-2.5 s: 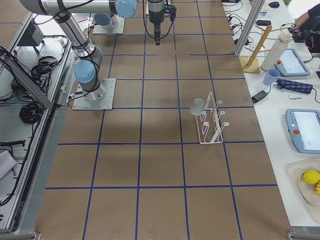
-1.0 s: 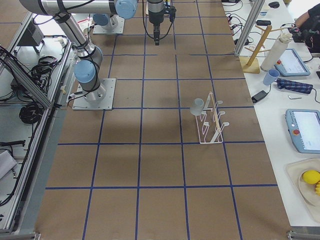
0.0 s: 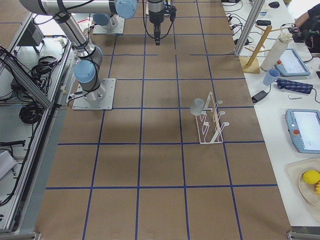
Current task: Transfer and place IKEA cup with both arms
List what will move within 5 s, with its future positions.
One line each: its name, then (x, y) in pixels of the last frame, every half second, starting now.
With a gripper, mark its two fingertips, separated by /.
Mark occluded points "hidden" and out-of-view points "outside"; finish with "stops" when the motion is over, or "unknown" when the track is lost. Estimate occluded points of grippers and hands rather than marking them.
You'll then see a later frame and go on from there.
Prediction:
robot's right gripper: (158, 35)/(158, 45) (160, 36)/(159, 46) (163, 40)/(161, 51) (171, 52)/(170, 64) (181, 69)/(181, 81) (188, 82)/(189, 94) (191, 89)/(193, 102) (195, 92)/(197, 105) (197, 95)/(200, 108) (198, 97)/(201, 109) (198, 98)/(200, 111)

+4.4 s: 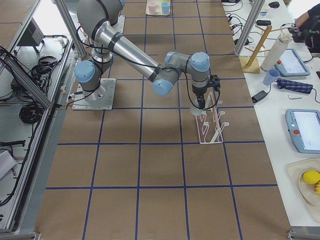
pale translucent cup: (197, 107) (197, 107) (197, 107) (197, 107) (196, 104) (195, 99) (189, 84) (181, 60) (173, 38) hidden hidden
robot's right gripper: (198, 97)/(201, 109) (198, 98)/(200, 111) (198, 99)/(200, 110) (198, 100)/(200, 110) (198, 100)/(200, 109) (197, 94)/(199, 103) (189, 78)/(192, 87) (183, 51)/(183, 59) (174, 29)/(173, 37) (170, 0)/(168, 11) outside

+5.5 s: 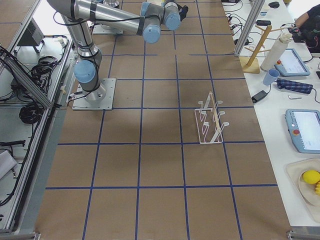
robot's left gripper: outside outside (168, 0)/outside (166, 1)/outside (165, 1)/outside (167, 1)/outside outside outside outside outside outside
robot's right gripper: outside outside outside outside outside outside outside outside outside/(167, 0) outside/(177, 8) (182, 12)/(173, 25)

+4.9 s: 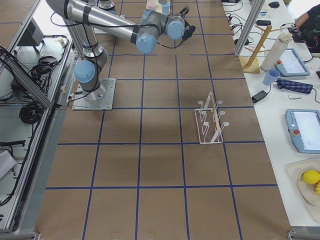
robot's left gripper: outside (162, 0)/(162, 0) outside outside outside outside outside outside outside outside outside
robot's right gripper: (184, 10)/(174, 23) (171, 31)/(162, 43) (163, 41)/(157, 51) (163, 40)/(161, 51) (161, 35)/(160, 45) (159, 35)/(157, 46) stops

